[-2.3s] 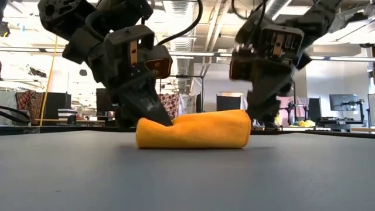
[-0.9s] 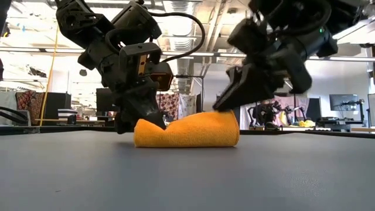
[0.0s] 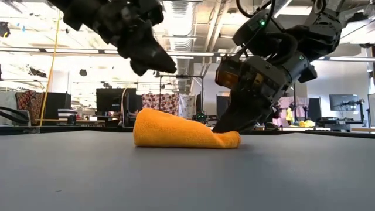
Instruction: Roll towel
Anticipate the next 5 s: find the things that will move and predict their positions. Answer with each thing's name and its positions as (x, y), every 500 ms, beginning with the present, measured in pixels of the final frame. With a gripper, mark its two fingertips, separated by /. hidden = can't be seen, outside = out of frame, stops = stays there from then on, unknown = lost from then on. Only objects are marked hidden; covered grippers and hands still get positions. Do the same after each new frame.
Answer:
robot's left gripper: (175, 69)/(175, 66) (163, 109)/(160, 108) (166, 114)/(166, 114) (160, 135)/(160, 135) (164, 132)/(165, 132) (167, 132)/(167, 132) (168, 128)/(168, 128) (176, 72)/(177, 69) (164, 75)/(163, 72) (161, 94)/(156, 95) (163, 124)/(161, 125)
robot's right gripper: (215, 138)/(214, 141) (212, 133)/(212, 137) (209, 122)/(209, 126) (216, 92)/(214, 97) (225, 106)/(219, 107) (225, 114)/(213, 110) (223, 146)/(216, 138) (217, 139)/(216, 139) (215, 123)/(216, 128) stops

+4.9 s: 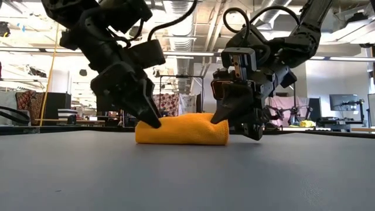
orange towel: (182, 130) (183, 130) (183, 130) (179, 129) (177, 128) (175, 128) (174, 128) (174, 128) (176, 131) (178, 131) (180, 131)
robot's left gripper: (163, 123)/(160, 125) (164, 125)/(164, 125) (163, 126)/(163, 126) (163, 125)/(163, 124) (151, 131)/(151, 131) (151, 130)/(151, 129) (156, 122)/(156, 118) (160, 94)/(159, 88) (153, 122)/(153, 122) (148, 141)/(148, 140) (147, 142)/(147, 141)
robot's right gripper: (213, 122)/(214, 127) (213, 122)/(214, 127) (208, 117)/(214, 131) (220, 111)/(229, 130) (218, 86)/(214, 93) (200, 108)/(199, 106) (202, 128)/(204, 128) (202, 133)/(204, 135) (204, 129)/(206, 133) (204, 122)/(205, 128) (209, 115)/(211, 125)

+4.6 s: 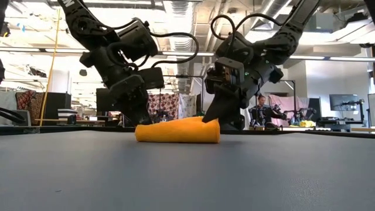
orange towel: (179, 131) (180, 131) (181, 131) (181, 131) (180, 132) (172, 130) (171, 125) (175, 125) (179, 126) (180, 129) (180, 128)
robot's left gripper: (148, 141)/(147, 141) (147, 142)/(146, 141) (146, 141)/(146, 138) (146, 140)/(146, 137) (145, 139)/(146, 136) (155, 106)/(155, 102) (158, 96)/(156, 92) (166, 94)/(165, 92) (164, 115)/(164, 115) (160, 133)/(160, 133) (159, 133)/(160, 133)
robot's right gripper: (204, 121)/(205, 126) (212, 112)/(215, 124) (215, 83)/(211, 87) (219, 122)/(213, 113) (211, 139)/(207, 129) (204, 133)/(203, 133) (199, 117)/(199, 119) (203, 120)/(204, 122) (206, 122)/(207, 124) (204, 115)/(206, 120) (199, 84)/(201, 95)

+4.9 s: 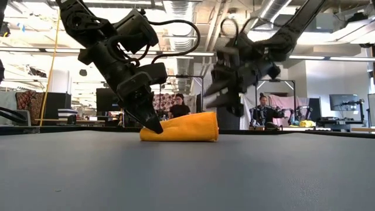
orange towel: (180, 128) (180, 129) (179, 130) (179, 129) (178, 129) (176, 129) (175, 130) (130, 130) (85, 130) (40, 130) (43, 130)
robot's left gripper: (159, 133)/(160, 133) (159, 134)/(159, 133) (162, 123)/(163, 121) (172, 92)/(174, 89) (183, 107)/(185, 105) (181, 127)/(182, 126) (167, 142)/(168, 140) (149, 140)/(149, 140) (91, 118)/(91, 118) (23, 143)/(23, 143) (37, 126)/(41, 124)
robot's right gripper: (203, 95)/(206, 106) (195, 104)/(196, 109) (200, 135)/(200, 135) (201, 103)/(201, 104) (226, 75)/(226, 76) (243, 76)/(243, 77) (248, 76)/(248, 77) (243, 79)/(243, 80) (245, 77)/(245, 77) (219, 69)/(219, 70) (143, 96)/(144, 97)

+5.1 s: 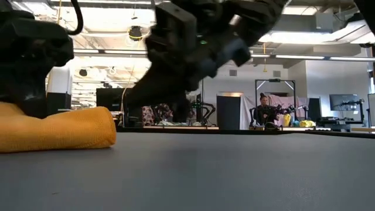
orange towel: (44, 130) (44, 129) (42, 129) (9, 128) (2, 137) (2, 136) (2, 136) hidden hidden hidden hidden
robot's left gripper: (39, 126)/(45, 122) (59, 94)/(66, 87) (100, 98)/(107, 93) (93, 93)/(99, 90) (84, 75)/(90, 71) (69, 79)/(72, 74) (31, 97)/(26, 89) outside outside outside (145, 62)/(145, 62)
robot's right gripper: (130, 101)/(130, 102) (121, 115)/(122, 116) (111, 128)/(112, 128) (59, 133)/(60, 133) outside (57, 74)/(57, 74) (168, 80)/(168, 80) (207, 50)/(207, 50) (211, 50)/(211, 51) (212, 52)/(211, 52) (215, 27)/(215, 27)

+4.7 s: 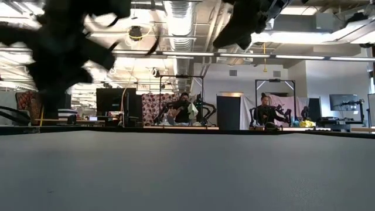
robot's left gripper: (46, 117)/(46, 117) (158, 32)/(158, 32) (119, 46)/(119, 46) (99, 37)/(99, 37) (98, 39)/(98, 39) (104, 30)/(104, 30) (103, 67)/(103, 67) stops
robot's right gripper: (214, 45)/(214, 46) (220, 14)/(220, 15) (240, 22)/(240, 23) (268, 41)/(268, 42) (282, 71)/(282, 71) (282, 73)/(282, 74) (286, 81)/(285, 82) (286, 87)/(286, 87) stops

